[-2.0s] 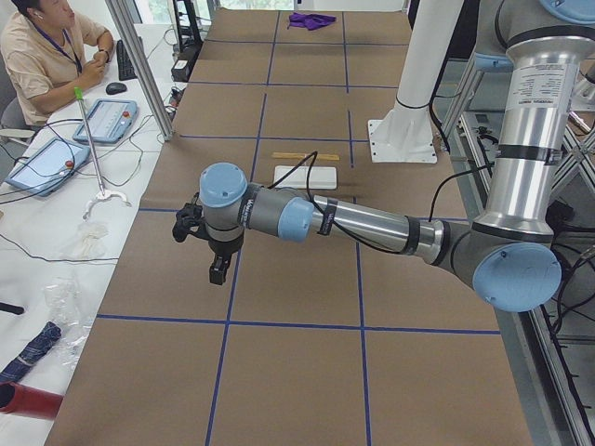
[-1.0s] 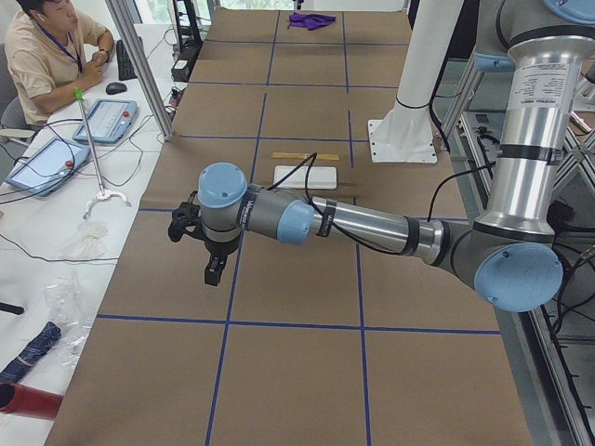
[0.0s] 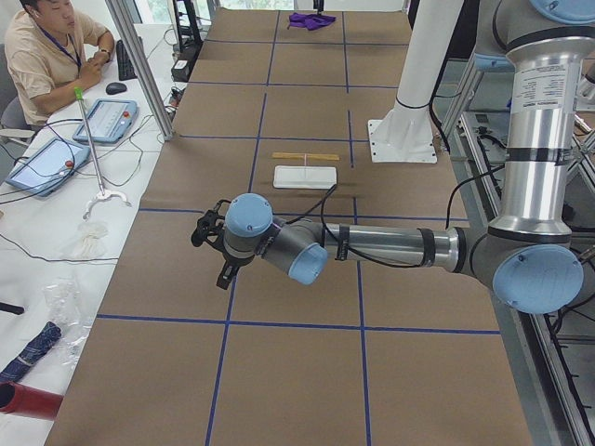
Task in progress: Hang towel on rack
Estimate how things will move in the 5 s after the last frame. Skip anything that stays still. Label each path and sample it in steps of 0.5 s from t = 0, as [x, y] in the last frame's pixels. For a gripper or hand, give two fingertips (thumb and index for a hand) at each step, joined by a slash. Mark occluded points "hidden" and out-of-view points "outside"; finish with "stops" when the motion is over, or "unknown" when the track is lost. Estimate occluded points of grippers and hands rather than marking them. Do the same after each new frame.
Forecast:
purple towel: [311, 20] [311, 20] [311, 20] [311, 20] [310, 20] [306, 19] [302, 20] [298, 37] [294, 53] [290, 70] [295, 76]
hand on the left: [94, 59]/[101, 61] [95, 61]/[103, 63] [95, 62]/[103, 65] [96, 62]/[103, 64] [97, 61]/[104, 63] [97, 61]/[104, 63] [96, 60]/[103, 61] [86, 49]/[93, 46] [76, 39]/[83, 31] [67, 28]/[72, 16] [53, 25]/[49, 16]
robot's left gripper: [226, 281]/[242, 252] [224, 275]/[240, 247] [223, 267]/[239, 238] [222, 264]/[237, 236] [221, 263]/[236, 235] [220, 258]/[236, 230] [210, 222]/[222, 194] [222, 158]/[228, 133] [240, 125]/[240, 99] [259, 101]/[251, 77] [278, 94]/[267, 73]
robot's right gripper: [323, 11]/[320, 3] [328, 16]/[326, 8] [337, 15]/[334, 8] [334, 14]/[332, 8] [334, 13]/[333, 11] [326, 8]/[326, 8] outside [287, 1]/[287, 1] [279, 23]/[279, 23] [291, 51]/[292, 51] [294, 52]/[294, 52]

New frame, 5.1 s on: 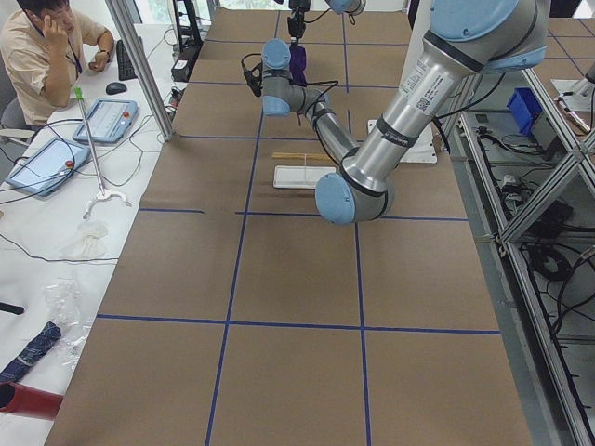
purple towel: [296, 76] hidden hidden hidden [290, 91] [294, 102] [299, 115] [297, 134] [295, 153] [296, 162] [297, 163]
robot's left gripper: [280, 94]/[269, 73] [292, 90]/[280, 69] [292, 88]/[279, 68] [287, 82]/[282, 74] [283, 78]/[283, 78] [283, 76]/[282, 75] [289, 82]/[289, 82] [296, 121]/[296, 120] [297, 151]/[297, 151] [288, 163]/[289, 163] [280, 179]/[282, 173]
robot's right gripper: [294, 51]/[294, 51] [288, 48]/[288, 48] [286, 50]/[287, 50] [288, 49]/[288, 49] [288, 48]/[290, 49] [285, 44]/[296, 49] stops

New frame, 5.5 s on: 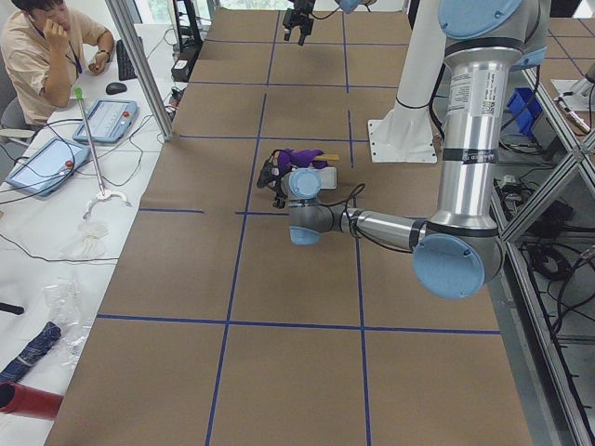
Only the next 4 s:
hand on the left: [52, 27]/[47, 20] [57, 29]/[64, 23] [62, 29]/[69, 23] [69, 33]/[75, 30] [85, 53]/[93, 60] [84, 52]/[92, 60] [83, 57]/[91, 64] [81, 70]/[88, 75] [79, 84]/[86, 85]
robot's left gripper: [276, 197]/[284, 177] [243, 234]/[258, 213] [209, 269]/[229, 247] [219, 285]/[237, 259] [244, 309]/[260, 280] [245, 310]/[260, 281] [250, 320]/[263, 290] [247, 318]/[261, 289] [246, 317]/[260, 288]
robot's right gripper: [287, 41]/[301, 45] [290, 34]/[297, 30] [293, 13]/[294, 6] [300, 4]/outside stops

